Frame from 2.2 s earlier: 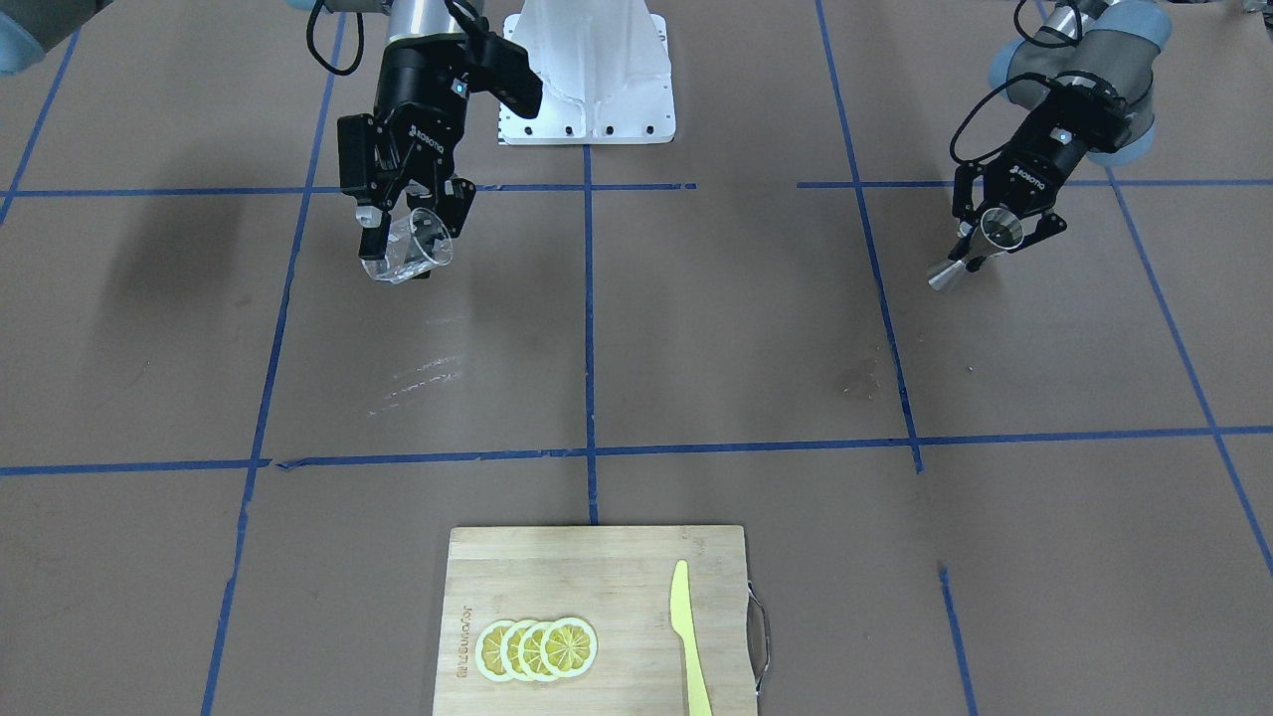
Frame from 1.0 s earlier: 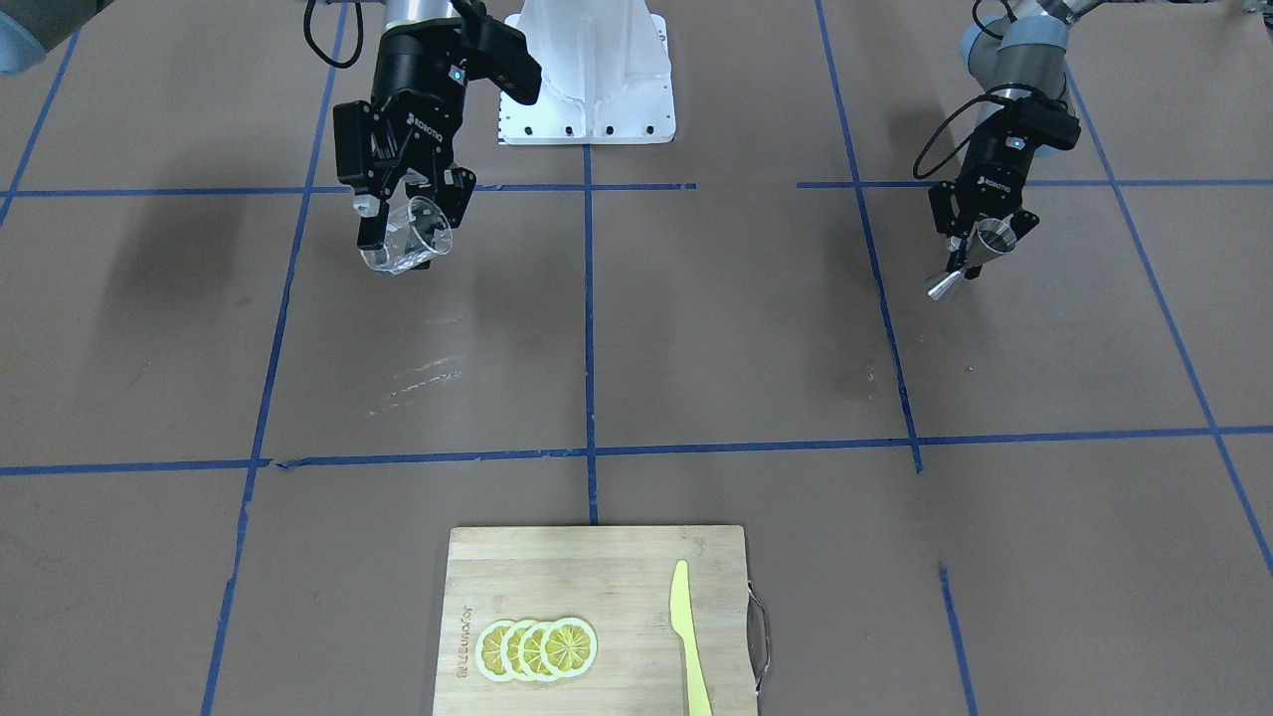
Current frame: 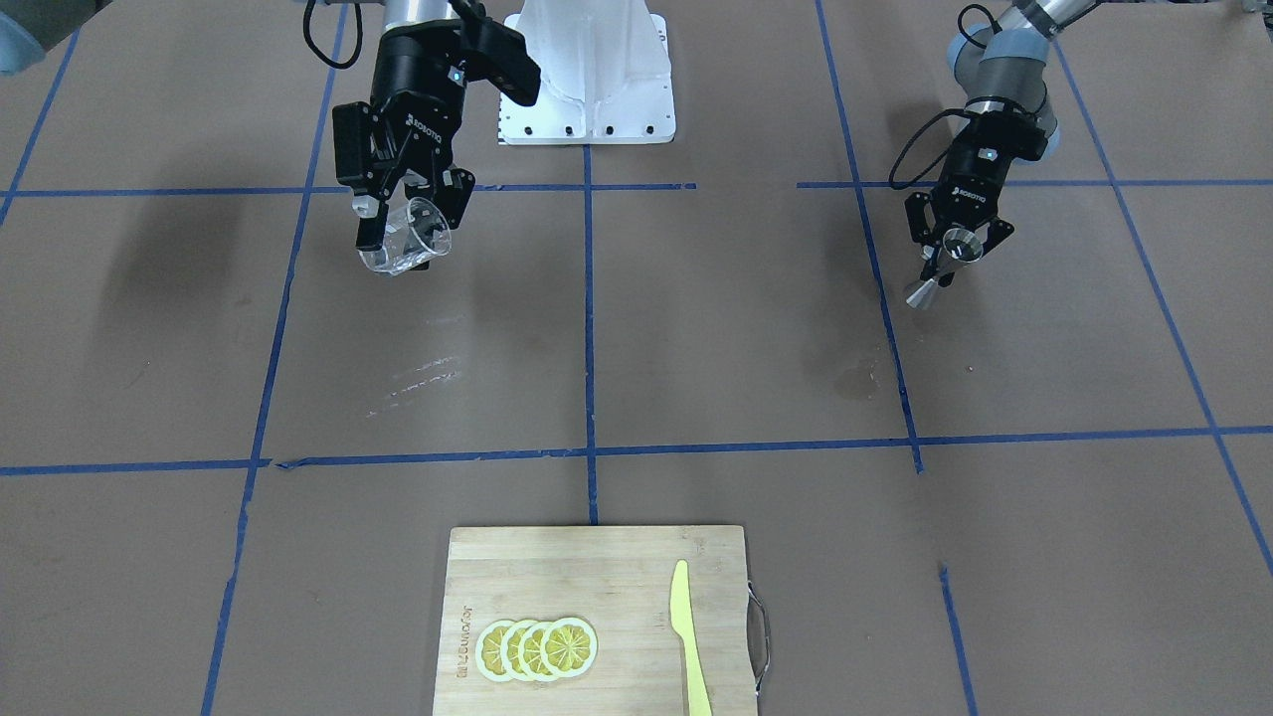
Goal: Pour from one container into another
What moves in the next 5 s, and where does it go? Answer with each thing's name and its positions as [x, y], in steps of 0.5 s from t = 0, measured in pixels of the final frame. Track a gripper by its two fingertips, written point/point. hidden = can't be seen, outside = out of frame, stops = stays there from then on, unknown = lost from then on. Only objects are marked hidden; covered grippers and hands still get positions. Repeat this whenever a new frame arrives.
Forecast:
robot's left gripper: [943, 286]/[927, 280] [925, 284]/[910, 278] [919, 284]/[904, 277] [921, 286]/[906, 280] [923, 287]/[908, 281] [923, 288]/[908, 281] [919, 288]/[905, 281] stops

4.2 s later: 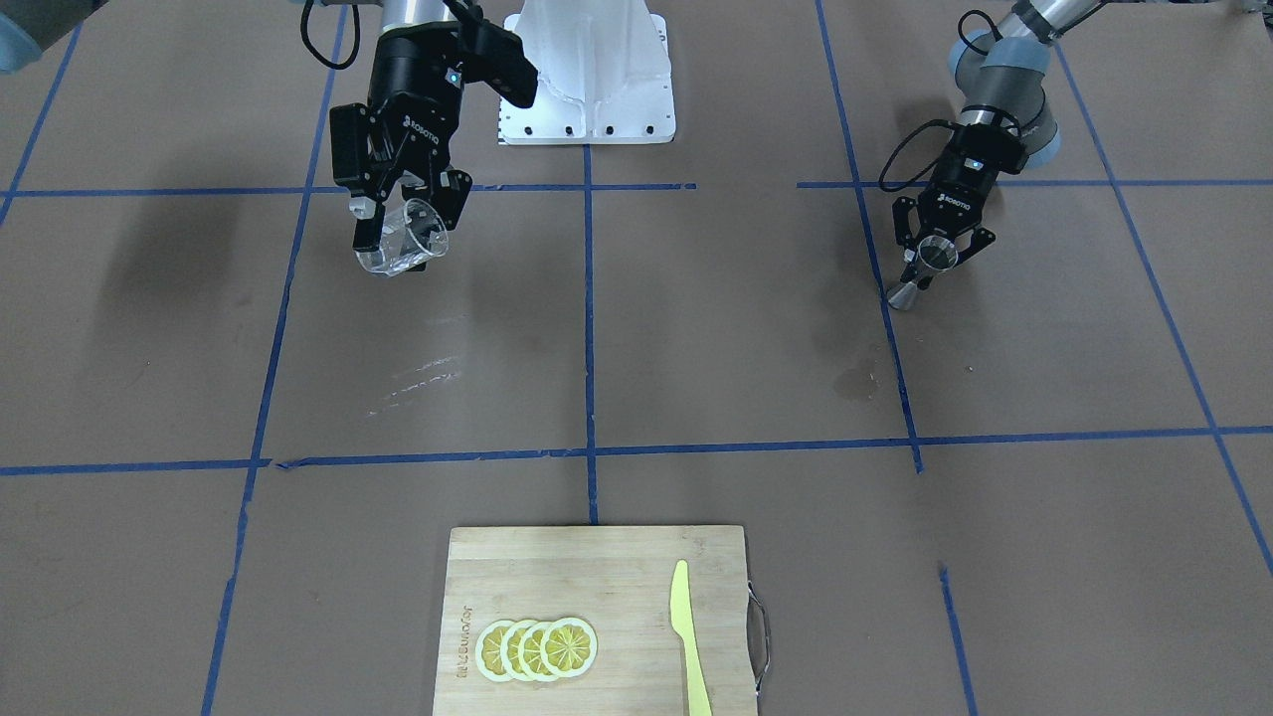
robot's left gripper: [920, 289]/[905, 283] [922, 290]/[904, 283] [932, 292]/[896, 277] [951, 286]/[889, 260] [963, 276]/[898, 248] [972, 271]/[904, 244] [999, 273]/[929, 239] [1096, 318]/[1016, 283] [1247, 357]/[1143, 330] outside/[1237, 342] outside

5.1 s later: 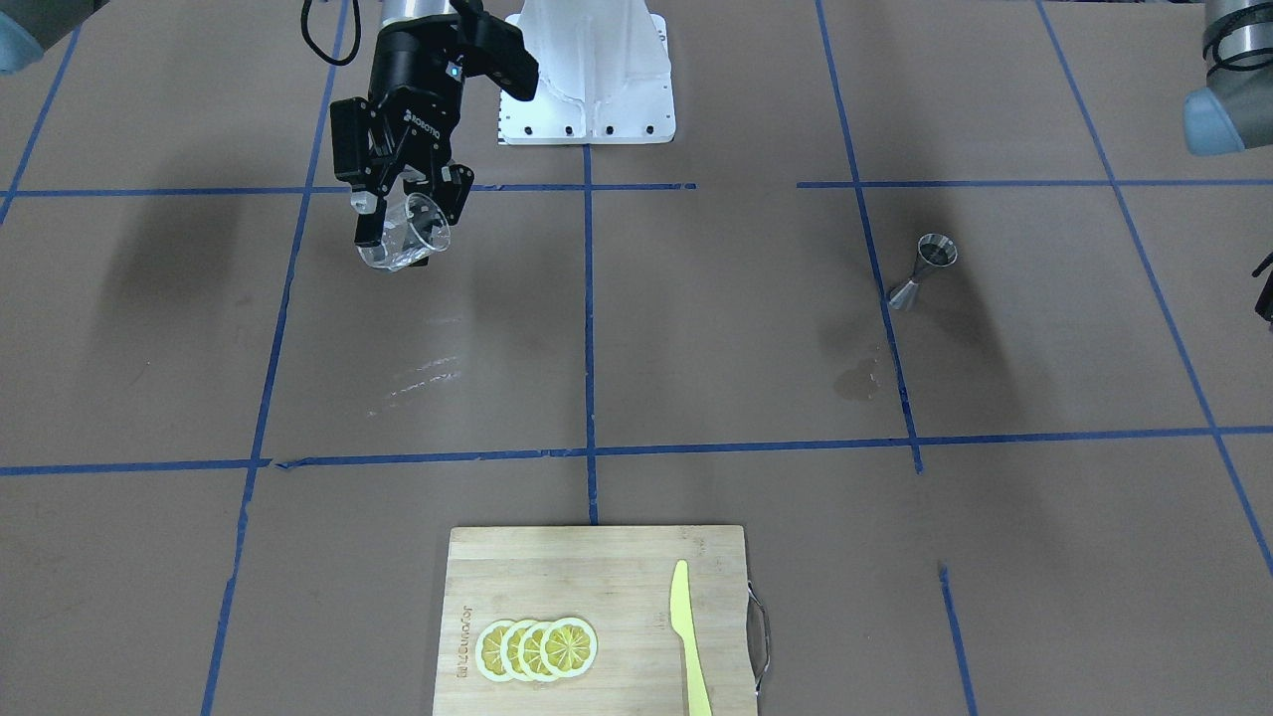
clear glass cup: [404, 233] [405, 233] [407, 233] [396, 238] [371, 248] [320, 264] [281, 279] [273, 289] [266, 292] [260, 294] [255, 297]
robot's right gripper: [414, 269]/[370, 252] [414, 270]/[371, 253] [416, 269]/[372, 252] [419, 269]/[375, 253] [392, 280]/[345, 266] [326, 299]/[274, 288] [299, 313]/[245, 306] [297, 322]/[247, 318] [266, 328]/[220, 326] [263, 330]/[220, 328] [279, 320]/[238, 320]

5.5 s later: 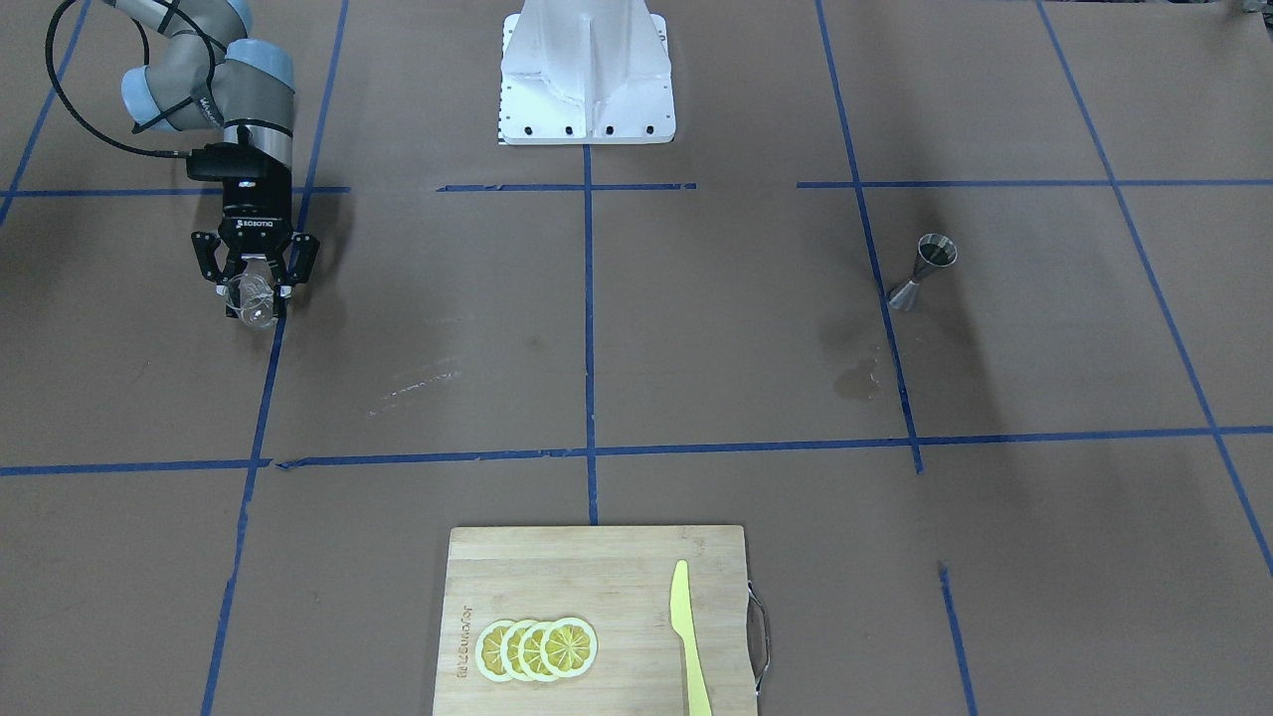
robot's right gripper: [279, 323]/[238, 323] [276, 328]/[236, 328] [275, 330]/[235, 330] [286, 326]/[222, 325] [279, 320]/[205, 318] [254, 281]/[171, 281] [252, 289]/[168, 290] [155, 343]/[64, 346] outside outside outside

